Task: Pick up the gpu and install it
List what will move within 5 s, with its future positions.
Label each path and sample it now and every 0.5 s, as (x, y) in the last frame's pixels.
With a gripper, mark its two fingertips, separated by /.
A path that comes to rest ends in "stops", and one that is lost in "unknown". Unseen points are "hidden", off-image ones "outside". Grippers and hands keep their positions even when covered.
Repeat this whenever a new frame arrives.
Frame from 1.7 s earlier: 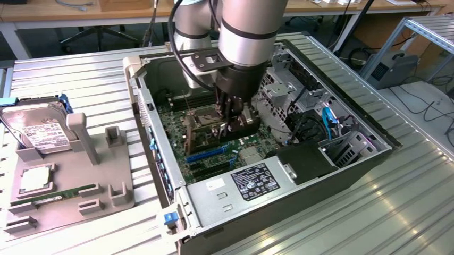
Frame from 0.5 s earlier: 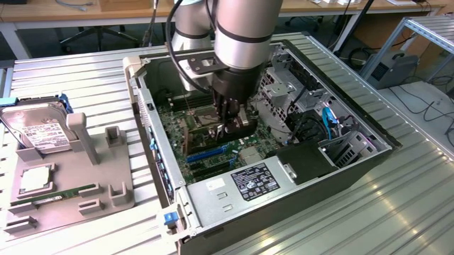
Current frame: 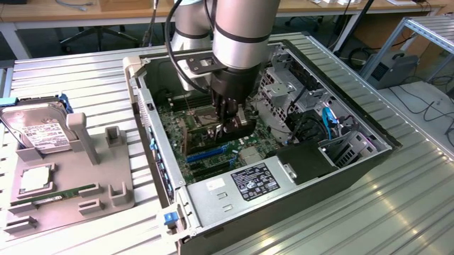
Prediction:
black graphics card: (218, 137) (216, 137) (215, 138) (213, 139) (212, 139) (211, 140) (209, 141) (208, 142) stops
gripper: (221, 128)/(224, 135) (219, 129)/(222, 135) (217, 130)/(220, 136) (214, 131)/(217, 138) (212, 133)/(215, 139) (211, 134)/(214, 141) (209, 136)/(212, 142) (208, 137)/(211, 144) (207, 139)/(210, 145) stops

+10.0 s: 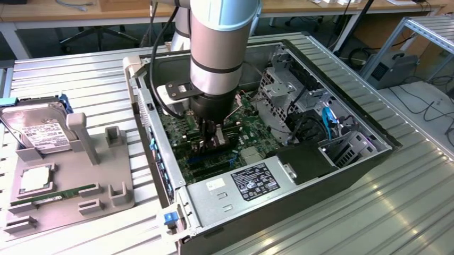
gripper: (205, 144)/(208, 150) (205, 144)/(208, 151) (205, 145)/(208, 151) (205, 145)/(208, 151) (205, 144)/(208, 151) (204, 142)/(209, 153) (209, 135)/(212, 141) (216, 136)/(216, 136) (201, 140)/(201, 140) (196, 142)/(196, 142) (196, 143)/(196, 143)

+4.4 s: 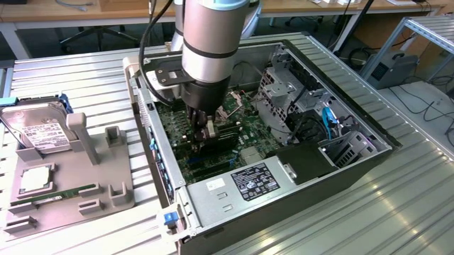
gripper: (196, 141)/(196, 142) (196, 142)/(196, 143) (195, 143)/(196, 143) (195, 144)/(195, 144) (195, 144)/(195, 144) (196, 138)/(196, 139) (201, 136)/(201, 136) (208, 134)/(208, 134) (214, 132)/(215, 133) stops

